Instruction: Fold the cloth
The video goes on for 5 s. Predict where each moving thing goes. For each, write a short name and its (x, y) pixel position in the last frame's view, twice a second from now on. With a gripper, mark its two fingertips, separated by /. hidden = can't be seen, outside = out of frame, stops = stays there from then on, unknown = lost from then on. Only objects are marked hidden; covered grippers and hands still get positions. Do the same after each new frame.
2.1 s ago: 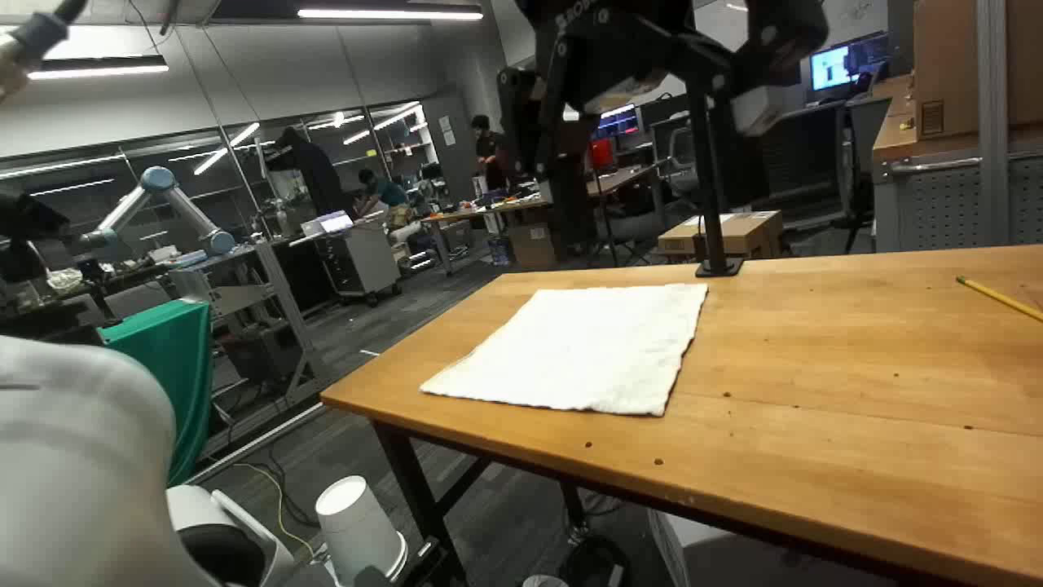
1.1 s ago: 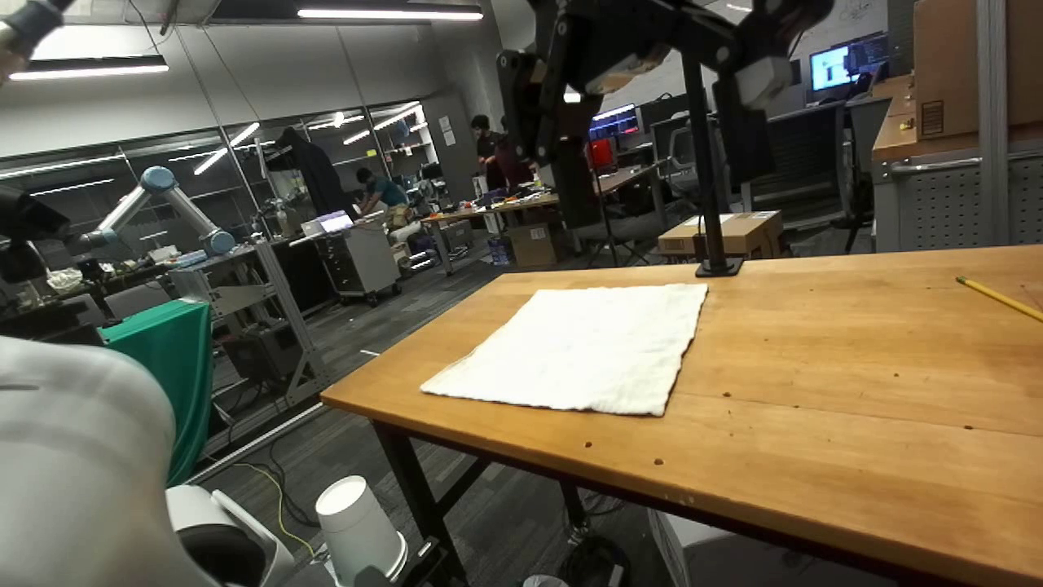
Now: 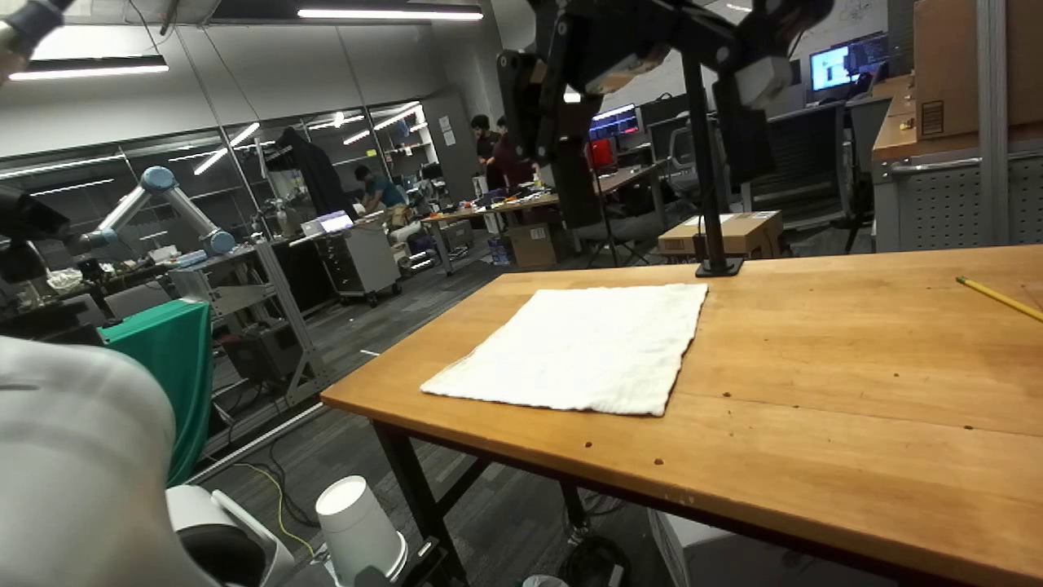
gripper: (766, 172)/(600, 223) (766, 172)/(600, 223) (766, 172)/(600, 223) (766, 173)/(600, 224) (733, 190)/(597, 233) (718, 182)/(618, 223) (719, 220)/(637, 243) (710, 268)/(631, 282) (718, 296)/(637, 313) (706, 332)/(627, 346) (678, 372)/(603, 379)

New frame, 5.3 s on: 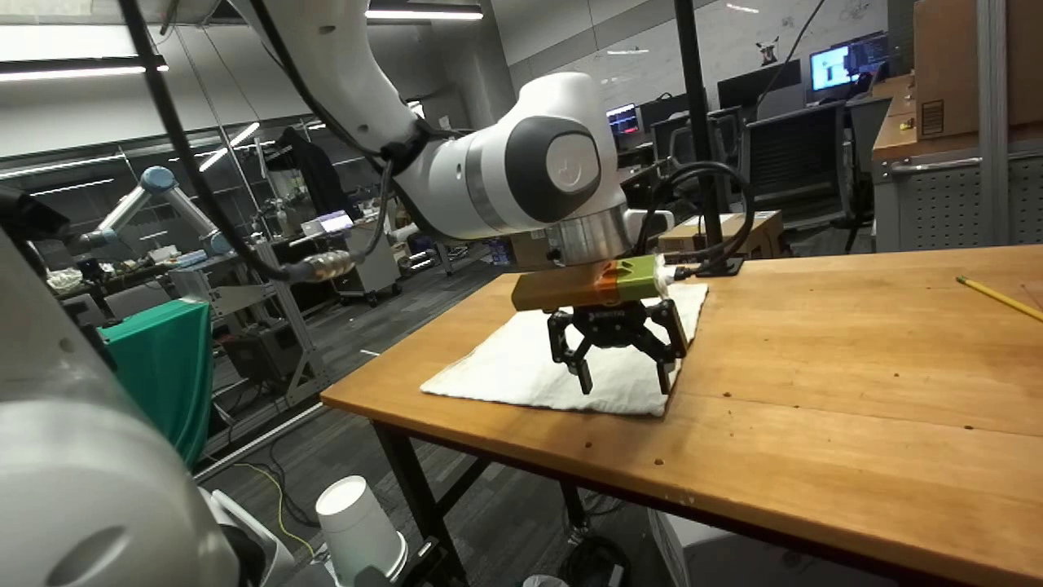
white cloth: (579, 346) (579, 346) (579, 346) (580, 345) (575, 339) (569, 333) (562, 327) (559, 323) (559, 321) (555, 317) (554, 310)
gripper: (665, 389)/(592, 391) (660, 414)/(589, 412) (649, 417)/(598, 415) (624, 418)/(615, 418) (625, 392)/(617, 394) (596, 301)/(589, 304) (553, 280)/(547, 284) (541, 272)/(537, 276) (555, 274)/(550, 277) (537, 275)/(532, 278) (537, 264)/(532, 267)

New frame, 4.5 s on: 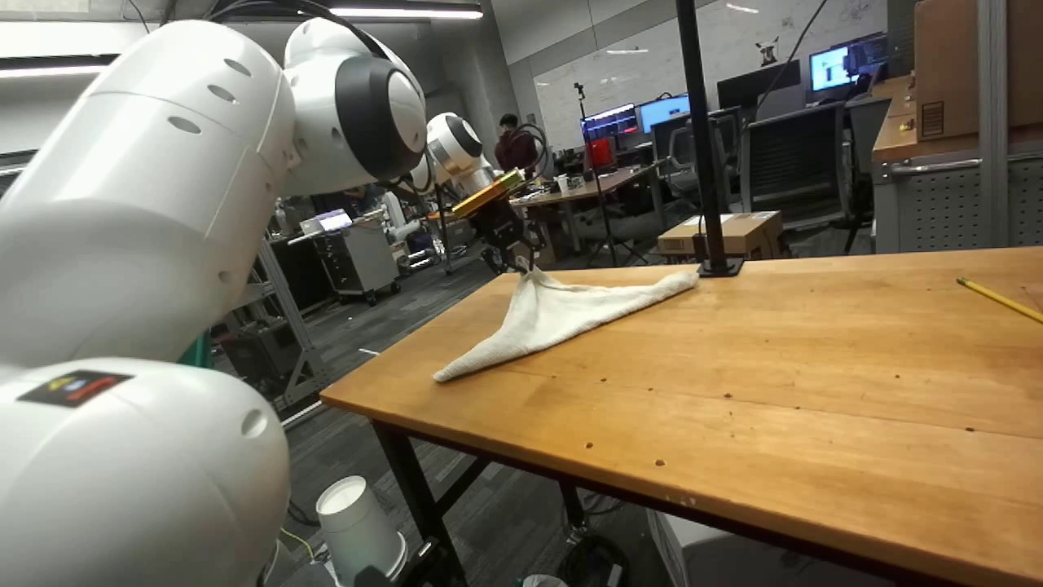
gripper: (536, 274)/(531, 277) (537, 265)/(533, 268) (557, 271)/(537, 283) (592, 256)/(554, 277) (655, 259)/(609, 276) (696, 271)/(644, 282) (682, 263)/(634, 277) (648, 265)/(604, 278) (655, 257)/(611, 269) (673, 236)/(630, 252) (680, 267)/(638, 281)

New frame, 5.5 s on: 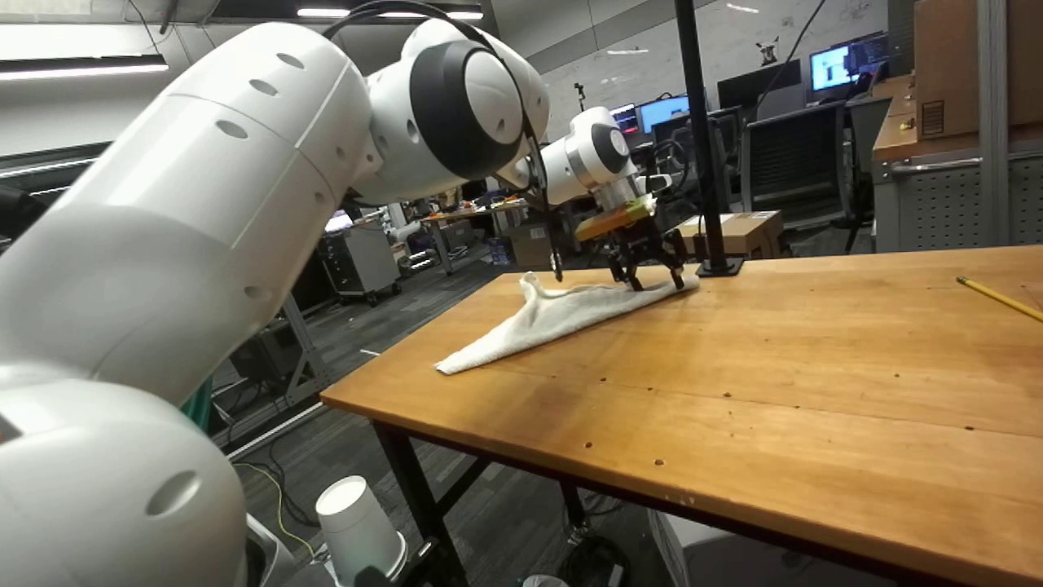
white cloth: (557, 318) (557, 316) (552, 316) (546, 315) (534, 320) (528, 324) (520, 324) (512, 323) (497, 327) (485, 338) (483, 341)
gripper: (682, 287)/(644, 297) (665, 296)/(653, 300) (650, 279)/(649, 279) (609, 253)/(607, 253) (569, 267)/(568, 268) (536, 280)/(535, 281) (500, 275)/(499, 276) (479, 288)/(478, 290) (442, 298)/(441, 299) (418, 312)/(415, 315) (429, 304)/(405, 323)

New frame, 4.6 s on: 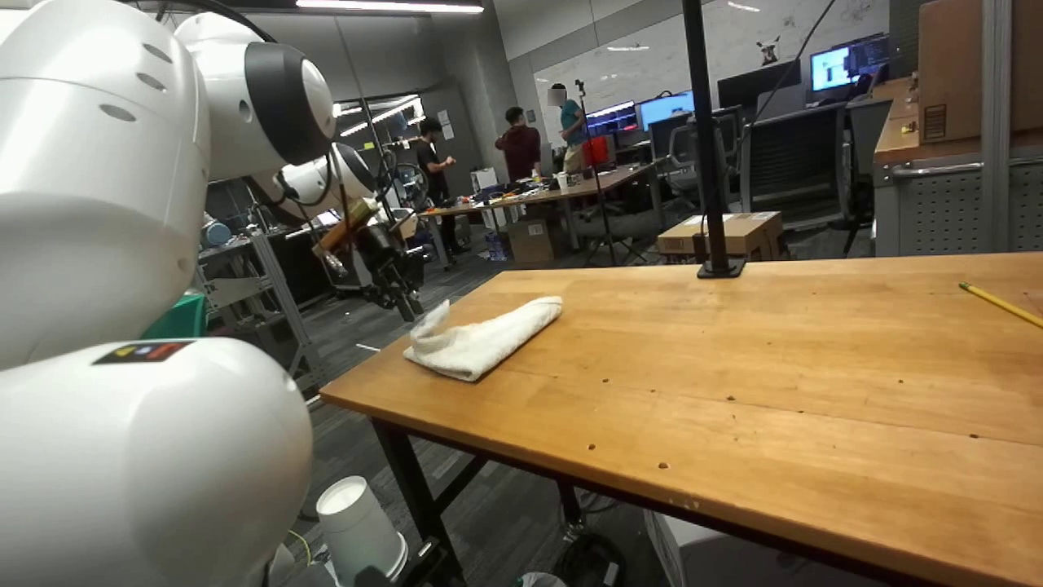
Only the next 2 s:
gripper: (420, 311)/(413, 318) (432, 301)/(404, 322) (442, 271)/(407, 294) (475, 229)/(436, 248) (501, 215)/(458, 237)

